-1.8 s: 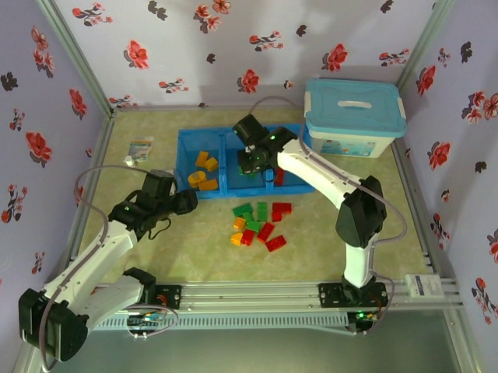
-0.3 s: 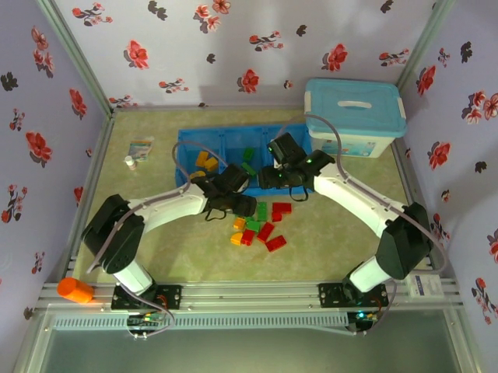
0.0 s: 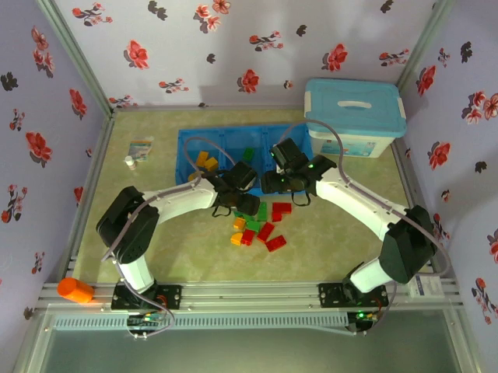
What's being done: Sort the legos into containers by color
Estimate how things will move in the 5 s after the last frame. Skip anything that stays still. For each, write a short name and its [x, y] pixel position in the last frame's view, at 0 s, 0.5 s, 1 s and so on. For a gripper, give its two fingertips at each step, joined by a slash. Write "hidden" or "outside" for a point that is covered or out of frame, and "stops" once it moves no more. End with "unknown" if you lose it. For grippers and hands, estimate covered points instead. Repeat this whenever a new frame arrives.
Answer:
long green lego brick: [242, 210] [242, 210] [242, 210] hidden hidden hidden hidden [236, 178] [234, 177] stops
robot's left gripper: [236, 202]/[253, 207] [236, 204]/[253, 210] [236, 207]/[253, 213] [238, 207]/[251, 212] [238, 208]/[247, 212] [239, 202]/[247, 206] [242, 181]/[251, 184] [234, 167]/[252, 171] [223, 169]/[242, 173] [208, 188]/[227, 190] [202, 193]/[222, 195]
robot's right gripper: [267, 185]/[283, 183] [268, 187]/[284, 185] [269, 188]/[285, 186] [271, 191]/[287, 189] [271, 190]/[286, 188] [272, 190]/[287, 189] [273, 191]/[288, 190] [274, 194]/[290, 193] [267, 200]/[283, 198] [255, 209]/[271, 207] [254, 213]/[268, 211]

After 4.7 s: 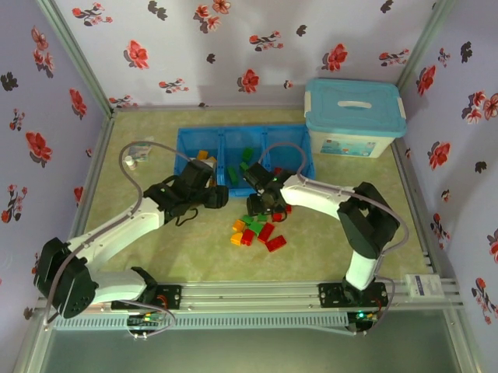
long green lego brick: [262, 211] hidden hidden hidden [252, 179] stops
robot's left gripper: [204, 191]/[224, 193] [202, 193]/[221, 195] [200, 194]/[219, 195] [198, 198]/[217, 199] [200, 201]/[219, 202] [213, 213]/[232, 218] [225, 229]/[243, 235] [229, 233]/[245, 238] [228, 234]/[243, 237] [222, 234]/[239, 238] [222, 234]/[236, 238]
robot's right gripper: [254, 210]/[270, 209] [254, 214]/[264, 212] [251, 206]/[258, 204] [243, 174]/[250, 173] [236, 166]/[254, 162] [250, 172]/[268, 168] [258, 184]/[277, 181] [261, 187]/[280, 184] stops

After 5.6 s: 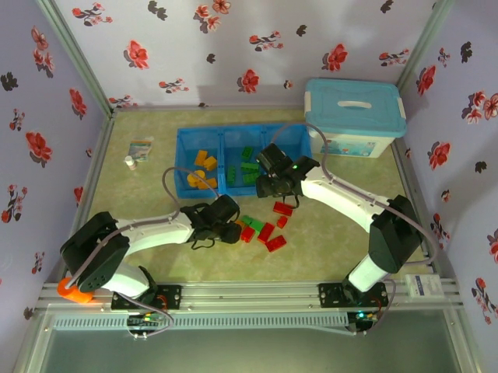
robot's left gripper: [226, 230]/[236, 232] [223, 232]/[234, 235] [224, 229]/[231, 231] [205, 199]/[213, 199] [191, 170]/[199, 169] [186, 155]/[202, 152] [179, 171]/[196, 168] [180, 185]/[197, 182] [178, 190]/[195, 187] stops
robot's right gripper: [264, 189]/[282, 187] [264, 188]/[282, 186] [266, 191]/[284, 189] [267, 192]/[285, 190] [267, 194]/[285, 193] [263, 195]/[281, 193] [251, 208]/[269, 203] [239, 224]/[260, 221] [239, 230]/[257, 230] [240, 236]/[255, 236] [243, 235]/[253, 236]

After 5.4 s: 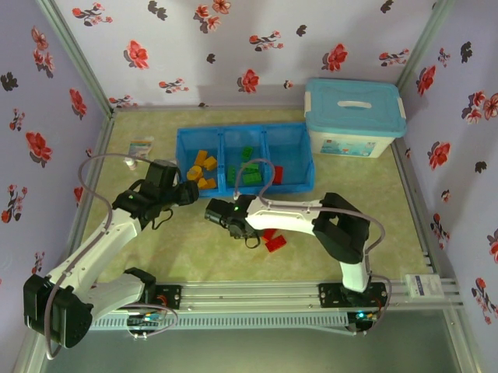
robot's left gripper: [177, 192]/[194, 189] [180, 193]/[197, 191] [186, 197]/[202, 196] [192, 202]/[208, 201] [206, 210]/[223, 211] [226, 217]/[243, 220] [230, 219]/[246, 223] [231, 222]/[241, 224] [213, 194]/[223, 194] [223, 209]/[238, 212] [227, 221]/[241, 224]
robot's right gripper: [245, 229]/[253, 228] [259, 188]/[268, 188] [285, 175]/[294, 176] [285, 163]/[295, 164] [284, 160]/[303, 161] [291, 178]/[311, 179] [294, 186]/[313, 187] [294, 188]/[313, 190] [296, 194]/[314, 196] [299, 204]/[318, 206] [298, 203]/[317, 205]

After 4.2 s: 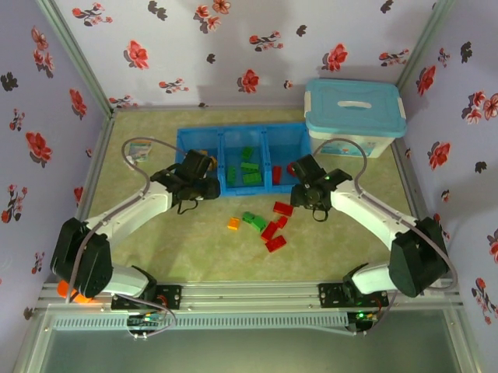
square yellow lego brick: [233, 224] hidden hidden hidden hidden hidden [207, 174] stops
long red lego brick: [283, 209] [283, 209] [283, 209] [283, 209] [283, 209] [283, 209] [283, 209] [283, 209] [283, 208] [283, 201] [283, 195]
robot's left gripper: [204, 190]/[216, 189] [228, 218]/[242, 221] [228, 221]/[240, 224] [226, 215]/[234, 217] [193, 167]/[201, 166] [187, 155]/[204, 152] [185, 169]/[203, 167] [182, 180]/[199, 178] [182, 181]/[199, 179] [182, 183]/[199, 181] [191, 196]/[208, 195]
robot's right gripper: [298, 200]/[317, 202] [299, 203]/[317, 206] [298, 203]/[317, 206] [298, 203]/[317, 206] [297, 204]/[315, 206] [296, 204]/[314, 206] [287, 209]/[307, 210] [274, 203]/[301, 206] [272, 205]/[294, 210] [276, 206]/[291, 210] [279, 183]/[295, 186]

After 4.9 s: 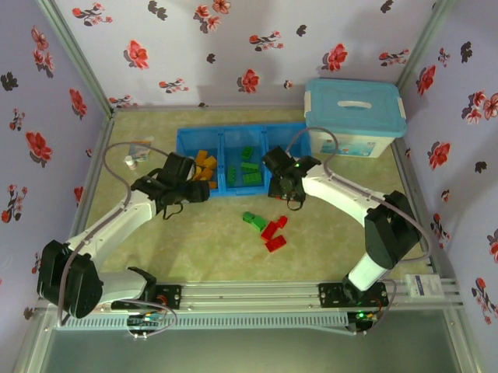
long red lego brick: [283, 195] hidden hidden hidden hidden hidden [290, 182] stops
robot's left gripper: [187, 191]/[205, 190] [204, 210]/[221, 211] [220, 212]/[237, 215] [235, 213]/[251, 217] [237, 211]/[252, 214] [237, 212]/[252, 215] [237, 213]/[252, 216] [222, 211]/[236, 211] [228, 210]/[244, 213] [228, 213]/[236, 214] [235, 200]/[243, 202]
robot's right gripper: [278, 192]/[294, 194] [280, 160]/[301, 164] [284, 165]/[310, 169] [291, 181]/[317, 185] [292, 183]/[318, 187] [292, 183]/[318, 188] [292, 184]/[317, 189] [292, 185]/[318, 190] [292, 185]/[318, 190] [293, 187]/[318, 192] [294, 189]/[319, 194]

